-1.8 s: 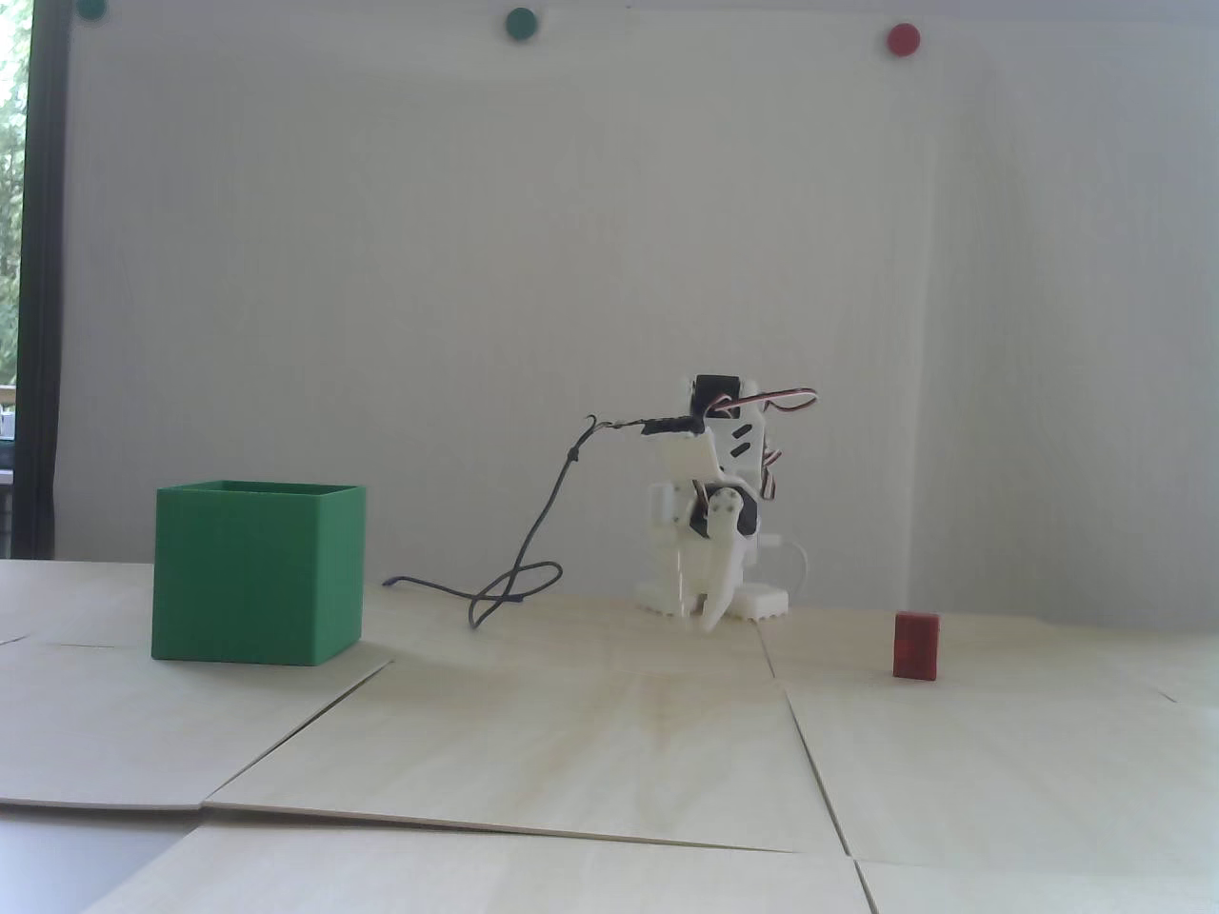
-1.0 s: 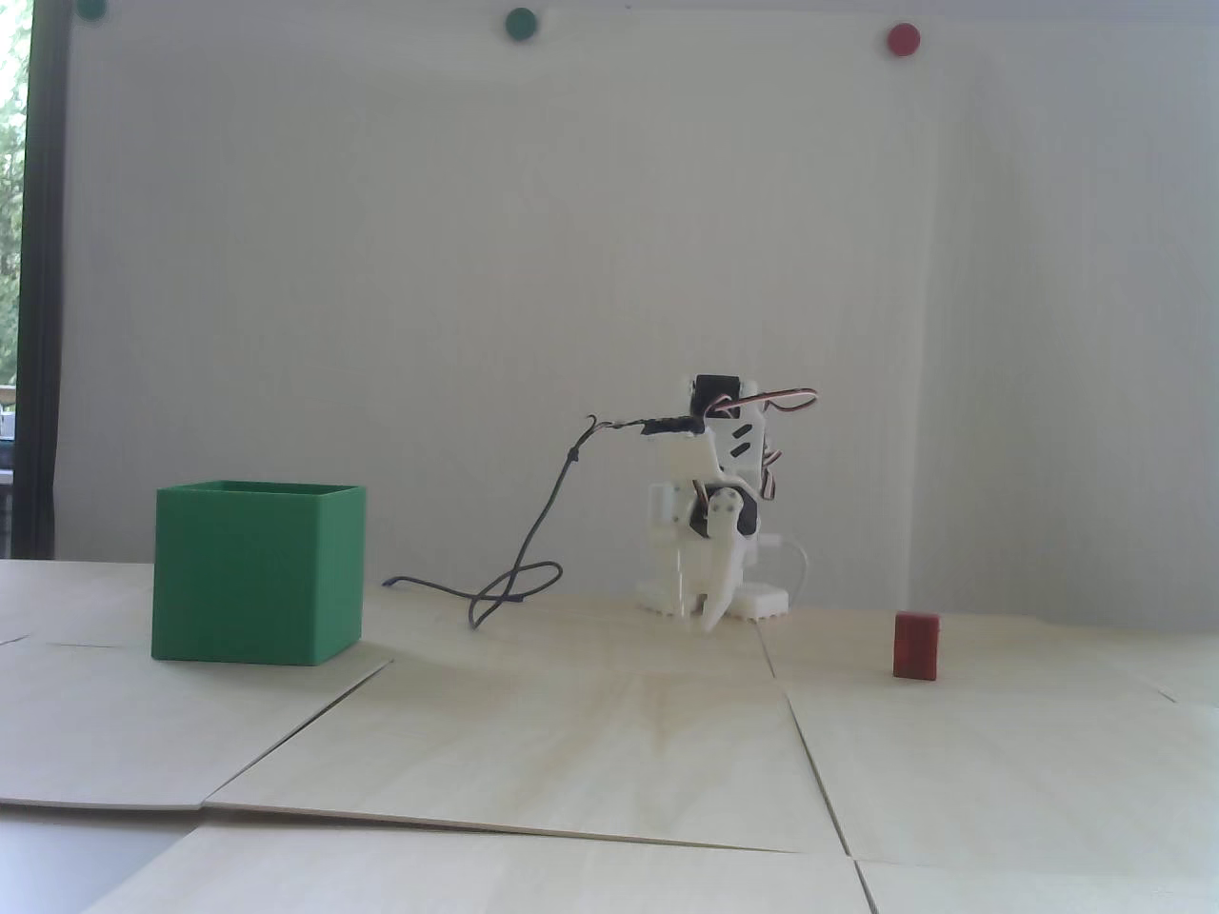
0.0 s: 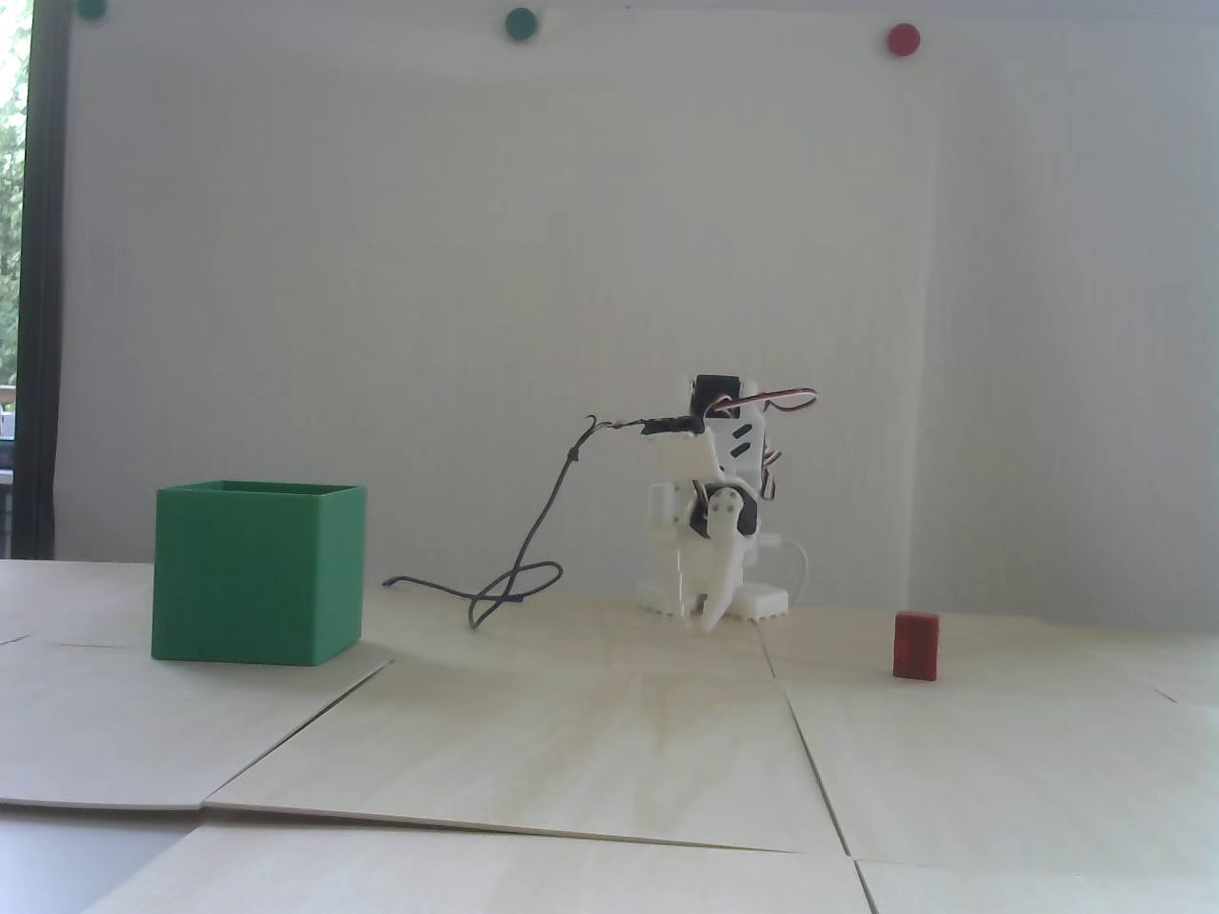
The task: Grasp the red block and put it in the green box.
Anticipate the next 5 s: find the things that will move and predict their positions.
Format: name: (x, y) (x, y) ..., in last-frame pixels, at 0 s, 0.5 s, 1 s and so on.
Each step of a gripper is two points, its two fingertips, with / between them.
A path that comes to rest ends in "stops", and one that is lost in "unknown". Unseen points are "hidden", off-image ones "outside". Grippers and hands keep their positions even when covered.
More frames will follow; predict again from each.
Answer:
gripper: (696, 614)/(696, 614) (696, 614)/(696, 614) (696, 614)/(696, 614) (696, 614)/(696, 614) (696, 614)/(696, 614) (696, 614)/(696, 614) (696, 614)/(696, 614) (696, 614)/(696, 614) (729, 586)/(737, 585) (769, 487)/(789, 484) (856, 546)/(879, 546)

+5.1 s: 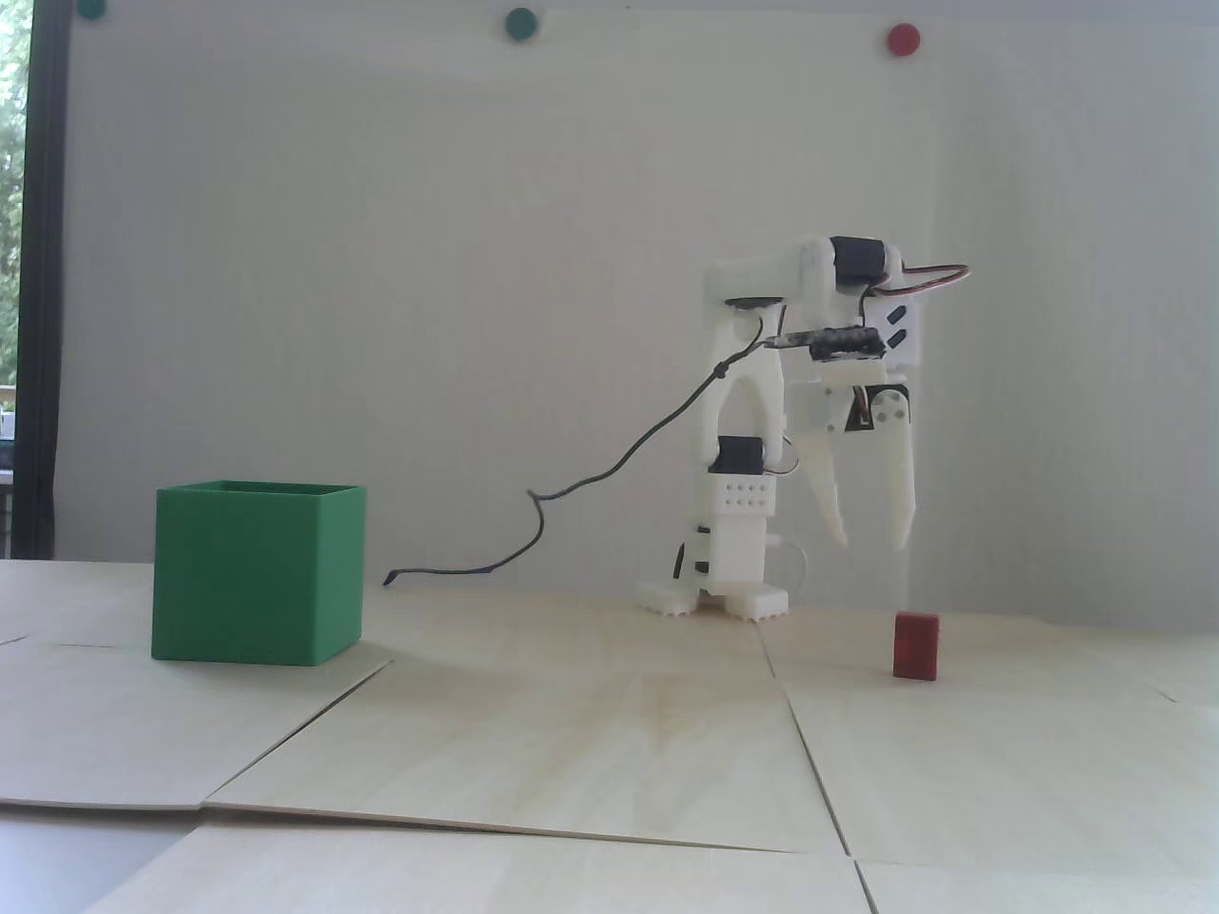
red block: (916, 646) (916, 646) (916, 646) (916, 646) (916, 646) (916, 646) (916, 646) (916, 646) (916, 646) (891, 644) (878, 628)
gripper: (861, 552)/(884, 551) (892, 558)/(916, 557) (887, 577)/(928, 577) (878, 587)/(927, 587) (872, 603)/(920, 605) (877, 622)/(926, 625) (876, 624)/(925, 627) (870, 652)/(919, 657) (873, 653)/(922, 658) (873, 651)/(890, 653) (862, 636)/(878, 637)

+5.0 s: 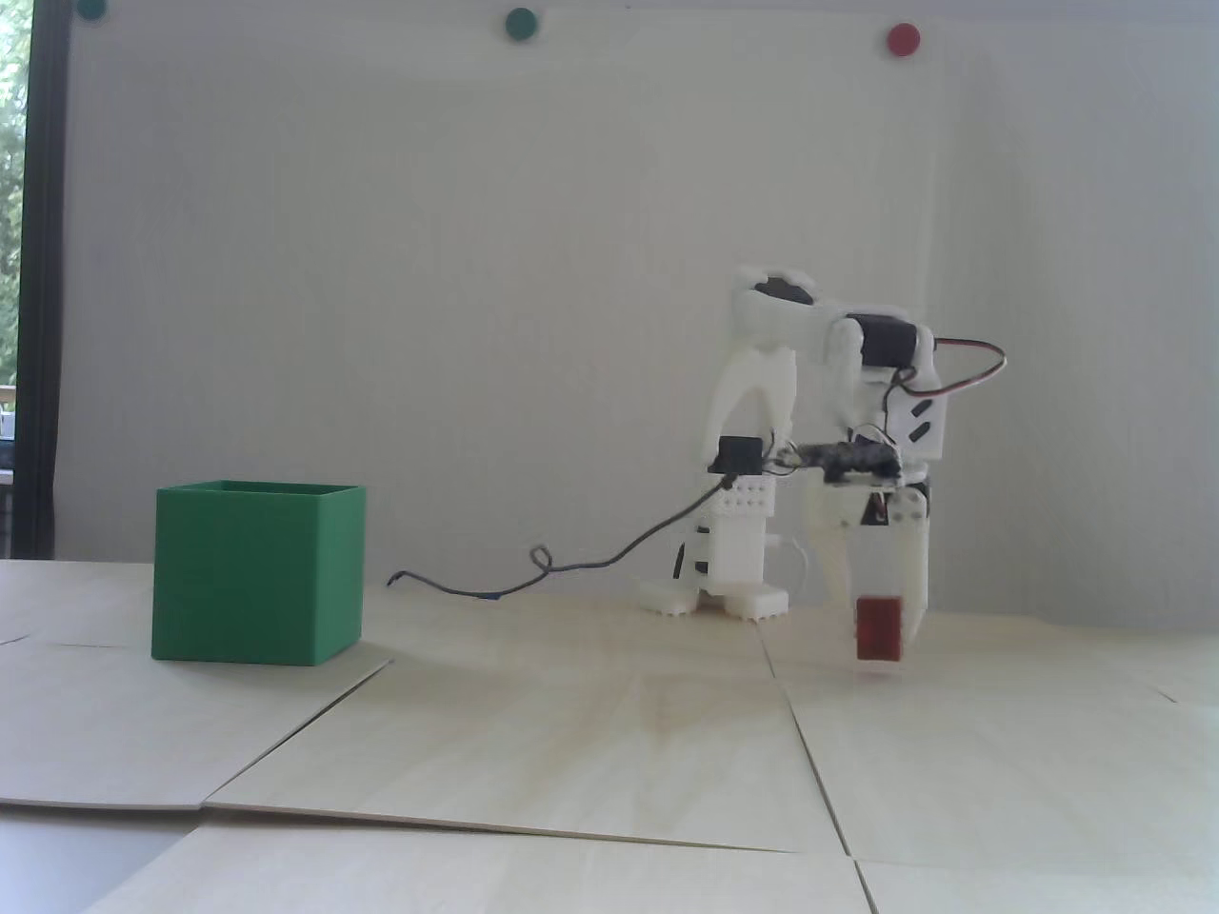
red block: (878, 628) (661, 401) (439, 328) (362, 383) (344, 385) (329, 387) hidden hidden hidden hidden hidden
gripper: (862, 636)/(878, 637) (623, 386)/(635, 382) (413, 313)/(419, 306) (354, 372)/(356, 367) (379, 374)/(383, 369) (311, 362)/(314, 356) (289, 378)/(292, 369) (297, 384)/(302, 373) (561, 380)/(561, 380) (687, 560)/(687, 560) (713, 607)/(714, 607)

